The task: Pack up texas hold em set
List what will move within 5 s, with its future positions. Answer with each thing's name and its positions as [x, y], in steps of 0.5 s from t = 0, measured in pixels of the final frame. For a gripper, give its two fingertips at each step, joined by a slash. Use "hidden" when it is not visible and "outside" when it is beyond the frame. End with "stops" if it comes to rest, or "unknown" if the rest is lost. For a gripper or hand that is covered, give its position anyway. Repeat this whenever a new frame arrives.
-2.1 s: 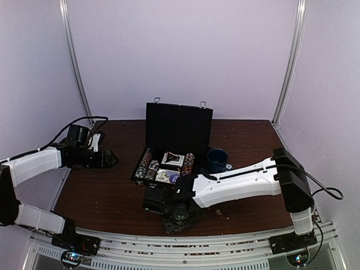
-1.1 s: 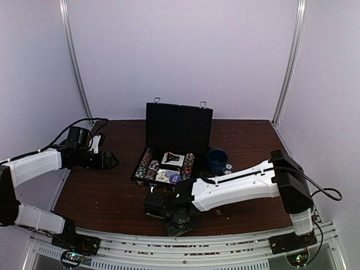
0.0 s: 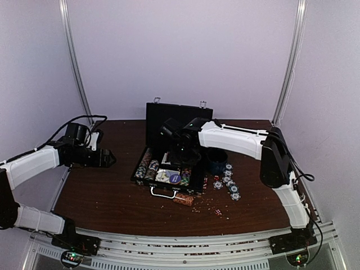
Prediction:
right gripper: [174, 164]/[179, 165] [174, 167]/[178, 167] [174, 168]/[178, 169] [173, 168]/[179, 169] [171, 165]/[179, 167] [168, 161]/[178, 163] [186, 177]/[196, 178] [212, 210]/[222, 209] [210, 216]/[220, 214] [211, 218]/[217, 216] [206, 211]/[210, 211]

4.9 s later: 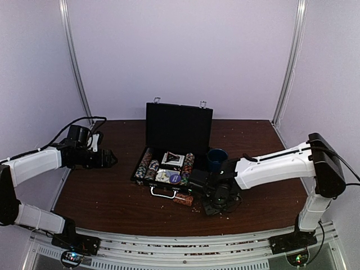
right gripper: [209, 214]/[213, 214] [185, 189]/[190, 189] [167, 168]/[171, 168] [167, 167]/[171, 168] [167, 167]/[172, 168] [167, 167]/[172, 168] [167, 167]/[172, 168] [166, 165]/[172, 166] [166, 165]/[172, 166] [165, 165]/[170, 167] [162, 166]/[167, 167]

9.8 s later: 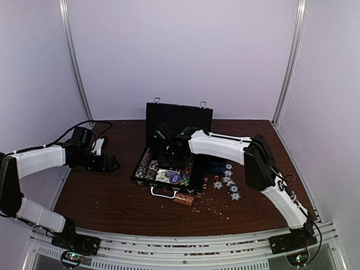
left gripper: [120, 167]/[119, 164] [120, 167]/[119, 165] [120, 168]/[119, 165] [120, 167]/[119, 164] [121, 166]/[119, 163] [122, 164]/[121, 161] [129, 159]/[128, 155] [139, 153]/[138, 147] [146, 150]/[146, 143] [148, 152]/[150, 145] [148, 153]/[151, 146]
right gripper: [163, 165]/[167, 167] [163, 167]/[168, 167] [164, 168]/[168, 168] [162, 166]/[167, 167] [165, 165]/[170, 167] [192, 169]/[198, 172] [200, 174]/[207, 176] [202, 178]/[211, 180] [205, 180]/[214, 182] [207, 178]/[216, 180] [208, 177]/[217, 178]

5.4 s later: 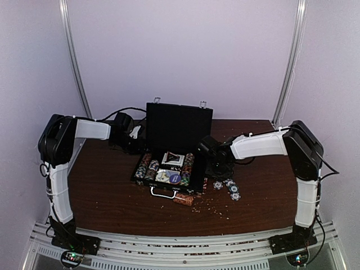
black poker case: [173, 150] [173, 150] [173, 150] [173, 150] [173, 150] [173, 150] [173, 150] [173, 150] [173, 151] [171, 154] [170, 157]
orange poker chip stack: [183, 199] [183, 199] [183, 199] [183, 199] [183, 199] [183, 199] [183, 199] [183, 199] [184, 201] [185, 205] [187, 209]
red die: [178, 169] [178, 169] [178, 169] [178, 169] [178, 169] [178, 169] [178, 169] [178, 169] [178, 170] [177, 174] [177, 177]
red die: [173, 168] [173, 168] [173, 168] [173, 168] [173, 168] [173, 168] [173, 168] [173, 168] [172, 170] [172, 174] [172, 177]
left gripper: [147, 153]/[150, 146] [144, 154]/[145, 149] [141, 156]/[141, 152] [144, 152]/[144, 147] [147, 153]/[149, 146] [149, 156]/[152, 149] [148, 155]/[151, 150] [148, 155]/[150, 151] [146, 157]/[148, 153] [144, 161]/[146, 158] [139, 162]/[141, 159]
right gripper: [208, 175]/[217, 177] [208, 175]/[217, 177] [207, 175]/[216, 177] [206, 174]/[215, 176] [206, 174]/[215, 176] [205, 174]/[214, 176] [204, 175]/[213, 178] [205, 177]/[211, 179] [205, 177]/[210, 178] [205, 175]/[210, 176] [194, 175]/[198, 176]

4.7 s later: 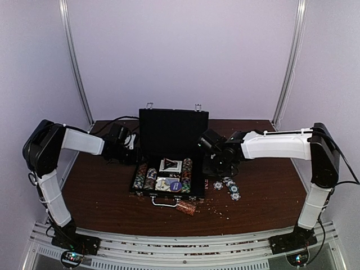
left gripper: [143, 164]/[145, 160] [136, 158]/[136, 155] [129, 151]/[128, 147] [127, 154]/[127, 150] [127, 155]/[127, 152] [128, 155]/[127, 152] [128, 156]/[127, 152] stops
right gripper: [205, 174]/[210, 175] [183, 176]/[187, 177] [161, 179]/[166, 180] [160, 179]/[165, 180] [161, 178]/[165, 179] [160, 178]/[165, 179] [160, 178]/[165, 179] [159, 177]/[166, 178] [158, 176]/[166, 177] [159, 176]/[167, 177] [161, 176]/[169, 177]

